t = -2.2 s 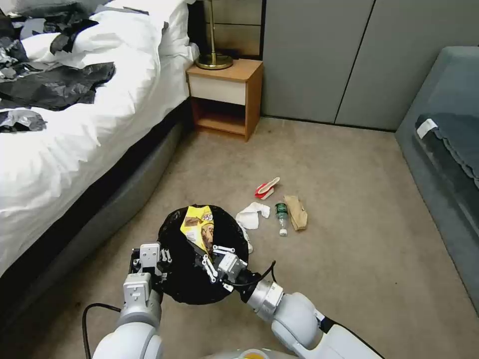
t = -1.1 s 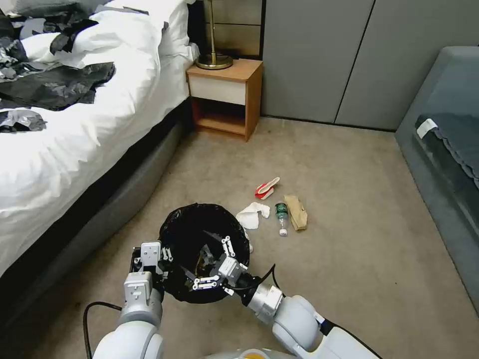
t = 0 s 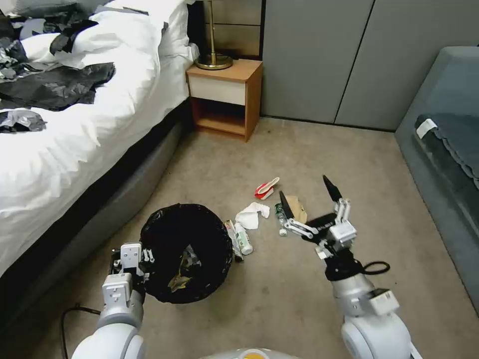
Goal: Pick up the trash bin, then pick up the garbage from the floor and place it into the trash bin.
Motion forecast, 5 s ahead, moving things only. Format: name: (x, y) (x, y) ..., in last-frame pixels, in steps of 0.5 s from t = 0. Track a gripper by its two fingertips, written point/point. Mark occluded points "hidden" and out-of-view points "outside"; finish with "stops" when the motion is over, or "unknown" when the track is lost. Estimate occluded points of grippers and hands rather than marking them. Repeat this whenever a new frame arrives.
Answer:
robot's right gripper: (324, 179)/(282, 194) (322, 203)/(283, 215) (321, 201)/(284, 213) (291, 189)/(260, 197) (257, 200)/(233, 209) (258, 204)/(237, 213) (261, 212)/(240, 217) (259, 215)/(238, 219) (262, 222)/(241, 228) (259, 229)/(238, 235) (257, 234)/(241, 240)

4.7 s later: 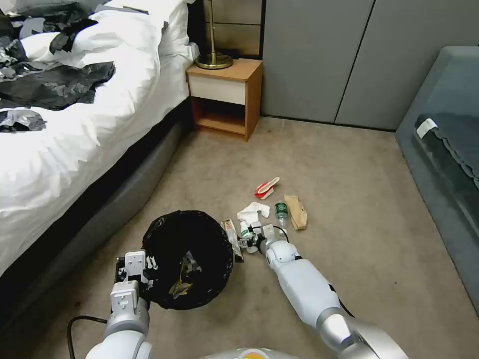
black-lined trash bin: (188, 260) (189, 260) (190, 260) (190, 260) (192, 262) (194, 263) (193, 264) (191, 265) (188, 266) (178, 264) (173, 258)
yellow snack bag: (181, 284) (182, 284) (183, 284) (183, 286) (185, 287) (187, 289) (186, 290) (180, 289) (175, 288) (165, 286) (159, 281)
white bottle with green label: (248, 237) (251, 236) (254, 230) (257, 219) (230, 231) (202, 242) (185, 252) (185, 261) (185, 269) (177, 269) (174, 262)
robot's left gripper: (146, 245)/(146, 245) (147, 244)/(148, 244) (149, 245)/(150, 244) (149, 245)/(150, 245) (152, 248)/(153, 248) (155, 248)/(155, 248) (154, 249)/(155, 248) (154, 248)/(154, 248) (150, 250)/(150, 250) (134, 251)/(135, 251) (131, 245)/(131, 245)
robot's right gripper: (258, 231)/(238, 237) (257, 235)/(245, 239) (257, 235)/(252, 236) (257, 217)/(253, 218) (207, 204)/(203, 207) (185, 251)/(180, 255) (191, 247)/(176, 262) (199, 242)/(171, 269) (208, 197)/(174, 225) (287, 181)/(250, 193) (284, 200)/(250, 210)

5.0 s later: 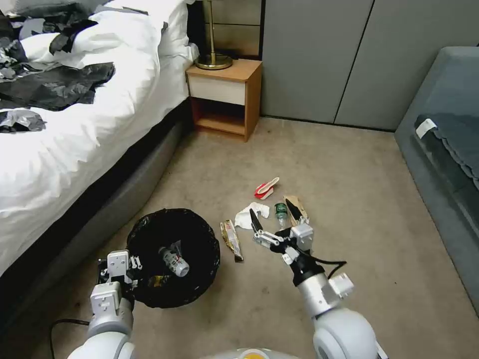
black-lined trash bin: (173, 258) (174, 260) (176, 261) (178, 270) (180, 276) stops
yellow snack bag: (159, 280) (160, 281) (163, 284) (163, 292) (165, 298) stops
white bottle with green label: (174, 262) (175, 263) (176, 265) (176, 274) (177, 280) stops
robot's left gripper: (130, 245)/(131, 245) (134, 246)/(134, 246) (134, 248)/(134, 248) (135, 256)/(136, 256) (137, 262)/(138, 262) stops
robot's right gripper: (286, 202)/(252, 212) (250, 201)/(224, 209) (245, 217)/(223, 225) (251, 226)/(231, 235) (261, 231)/(242, 240) (253, 224)/(234, 234) (249, 228)/(230, 239) (253, 229)/(234, 240) (253, 233)/(234, 245) (246, 237)/(230, 249) (241, 244)/(235, 248)

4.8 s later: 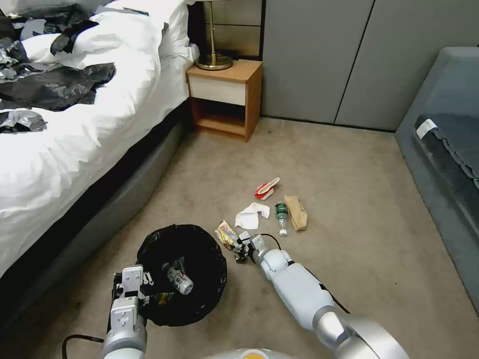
black-lined trash bin: (182, 275) (182, 275) (180, 273) (180, 271) (182, 269) (185, 267) (186, 264) stops
yellow snack bag: (166, 297) (166, 297) (165, 296) (165, 293) (168, 290) (170, 288) (171, 286) hidden (172, 285) stops
white bottle with green label: (178, 279) (179, 279) (177, 277) (178, 275) (181, 273) (184, 270) (185, 269) hidden (186, 271) stops
colorful foil wrapper: (231, 241) (234, 240) (222, 234) (205, 226) (195, 220) (186, 223) (183, 256) (185, 269) (188, 272) stops
robot's left gripper: (140, 260)/(140, 260) (140, 260)/(141, 260) (138, 258)/(139, 258) (140, 253)/(141, 253) (144, 254)/(144, 254) (145, 250)/(145, 250) stops
robot's right gripper: (243, 242)/(233, 249) (239, 246)/(239, 246) (229, 241)/(229, 242) (214, 203)/(214, 203) (205, 184)/(205, 184) (193, 238)/(193, 239) (190, 261)/(188, 263) (198, 251)/(182, 268) (218, 231)/(190, 261) (313, 183)/(274, 193) (335, 218)/(297, 221)

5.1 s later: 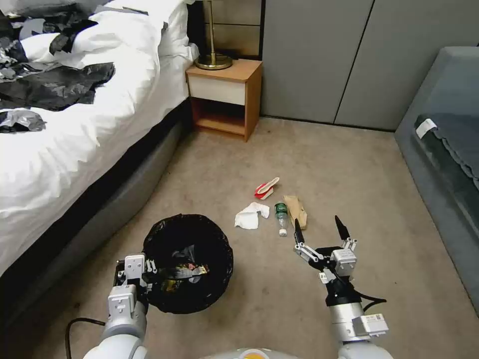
clear water bottle with green label: (282, 218) (283, 226) (286, 249) (289, 264) stops
robot's right gripper: (335, 217)/(297, 220) (337, 214)/(298, 217) (336, 213)/(298, 216) (335, 207)/(296, 212) (334, 200)/(295, 207) (328, 197)/(292, 201) (316, 221)/(286, 226) (308, 242)/(281, 247) (301, 253)/(276, 257) (297, 253)/(275, 256) (293, 261)/(283, 263)

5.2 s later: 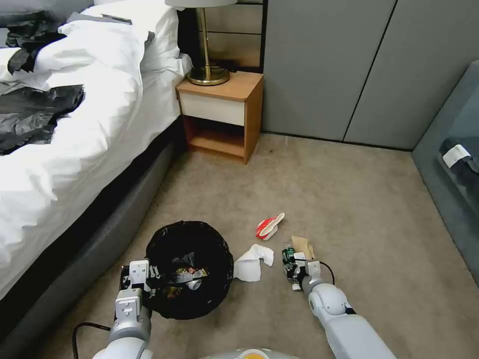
black-lined trash bin: (189, 270) (190, 268) (195, 271) (203, 273) (206, 272) (206, 271) (200, 273) (196, 272) stops
white bottle with green label: (189, 277) (189, 275) (193, 278) (199, 280) (201, 280) (201, 280) (196, 279) (193, 278) stops
colorful foil wrapper: (189, 274) (189, 273) (193, 276) (199, 277) (201, 275) (201, 274) (194, 276) (191, 276) stops
clear water bottle with green label: (291, 265) (291, 236) (238, 206) (195, 252) (212, 272) (219, 280) (212, 283) (210, 283) stops
robot's left gripper: (149, 254)/(149, 254) (149, 252)/(150, 252) (157, 255)/(157, 255) (165, 256)/(165, 256) (167, 255)/(167, 255) (166, 255)/(167, 255) (160, 259)/(160, 259) (155, 259)/(156, 259) stops
robot's right gripper: (291, 261)/(284, 263) (290, 231)/(283, 232) (224, 202)/(216, 209) (190, 244)/(182, 253) (198, 247)/(178, 270) (204, 242)/(176, 276) (255, 176)/(216, 202) (304, 200)/(265, 213) (299, 216)/(263, 229) (316, 196)/(284, 205) (318, 226)/(293, 228)

